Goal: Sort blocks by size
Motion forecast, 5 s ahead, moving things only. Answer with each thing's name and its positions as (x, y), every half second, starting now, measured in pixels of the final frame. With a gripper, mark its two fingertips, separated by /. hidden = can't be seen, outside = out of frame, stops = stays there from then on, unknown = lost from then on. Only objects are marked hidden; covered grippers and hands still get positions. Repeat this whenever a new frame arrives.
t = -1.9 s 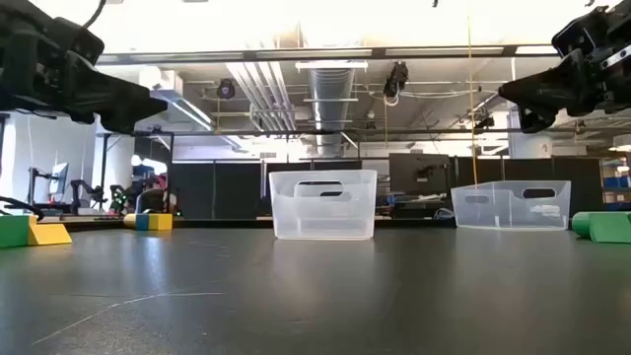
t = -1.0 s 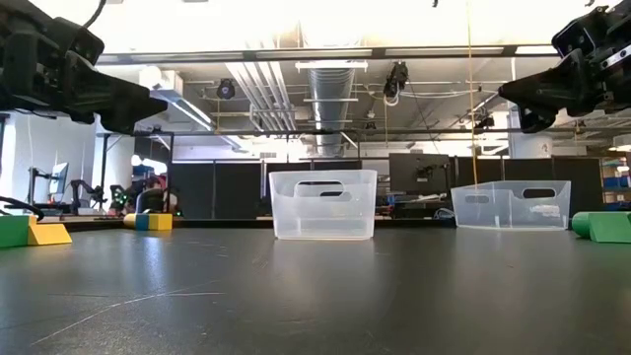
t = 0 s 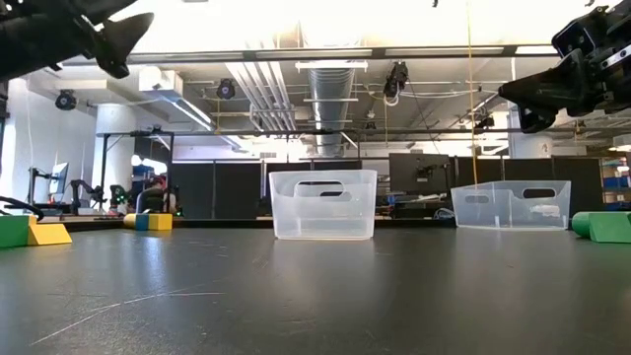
left gripper: (153, 17)/(153, 13) (169, 31)/(171, 25) (186, 106)/(199, 94) (172, 150)/(191, 151) (164, 192)/(184, 197) (163, 213)/(184, 219) (172, 214)/(191, 219) (175, 205)/(195, 210) (168, 209)/(188, 214) (158, 217)/(177, 221) (159, 215)/(180, 219)

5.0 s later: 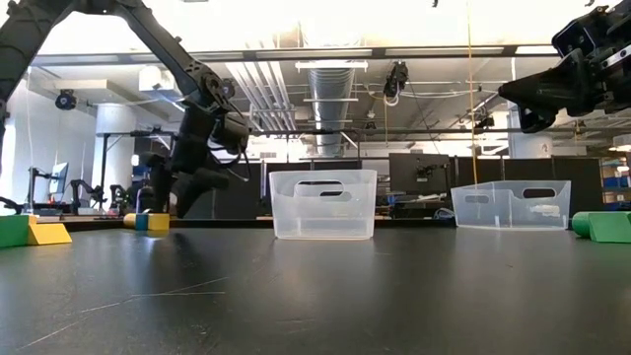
left gripper: (159, 215)/(180, 219) (168, 194)/(173, 195) (159, 211)/(163, 212) (153, 211)/(157, 212) (168, 210)/(171, 211) (169, 205)/(172, 206) (156, 187)/(160, 188) (142, 207)/(146, 208) (154, 216)/(158, 217) (159, 213)/(163, 214) (153, 210)/(157, 211)

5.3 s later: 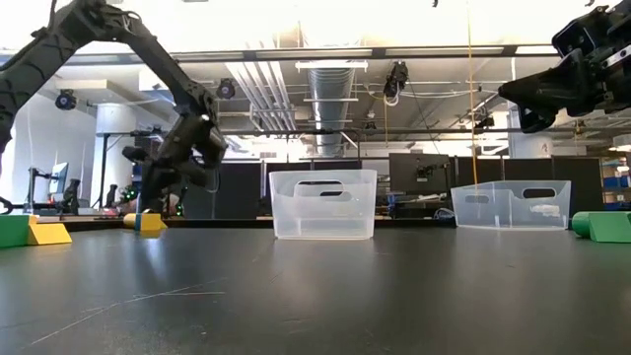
yellow wedge block: (158, 224) (158, 224) (158, 224) (159, 224) (161, 224) (164, 224) (164, 224) (164, 224) (166, 224) stops
left gripper: (140, 208)/(144, 209) (140, 212)/(144, 213) (140, 216)/(144, 217) (141, 219)/(146, 220) (142, 220)/(147, 221) (147, 218)/(152, 219) (146, 210)/(157, 212) (144, 215)/(164, 218) (140, 220)/(158, 223) (138, 221)/(158, 224) (137, 222)/(153, 225)

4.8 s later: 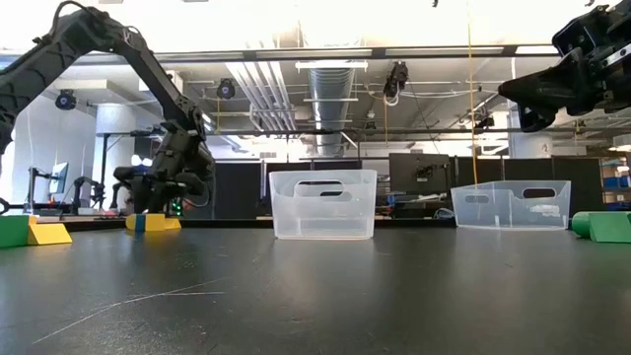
yellow cylinder block: (139, 222) (139, 222) (139, 222) (130, 215) (146, 189) (197, 163) (218, 218) (218, 222) (213, 191) (142, 60) hidden
left gripper: (137, 221)/(153, 224) (138, 223)/(154, 225) (138, 223)/(151, 226) (132, 214)/(142, 219) (144, 185)/(155, 191) (193, 158)/(206, 163) (215, 215)/(228, 220) (216, 225)/(229, 231) (210, 194)/(223, 203) (138, 65)/(152, 80) outside
right gripper: (499, 93)/(500, 89) (499, 93)/(500, 89) (499, 93)/(500, 89) (499, 93)/(500, 89) (499, 93)/(500, 89) (497, 72)/(500, 67) (513, 41)/(517, 35) (507, 51)/(520, 38) (500, 60)/(519, 41) stops

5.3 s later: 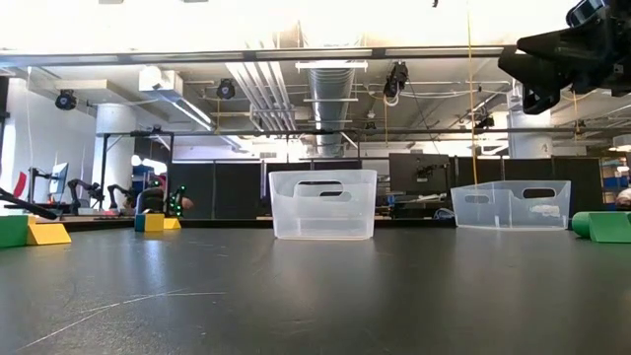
left gripper: outside outside outside outside outside (80, 92)/(100, 83) (145, 140)/(167, 140) (168, 173)/(192, 176) (170, 193)/(194, 196) (161, 211)/(181, 216) (160, 219)/(182, 222)
right gripper: (498, 63)/(517, 43) (498, 64)/(517, 45) (498, 66)/(517, 47) (498, 68)/(517, 50) (498, 68)/(517, 50) (498, 69)/(517, 51) (498, 77)/(518, 59) (498, 88)/(518, 69) (496, 99)/(516, 80) (490, 115)/(507, 96) (488, 117)/(506, 98)

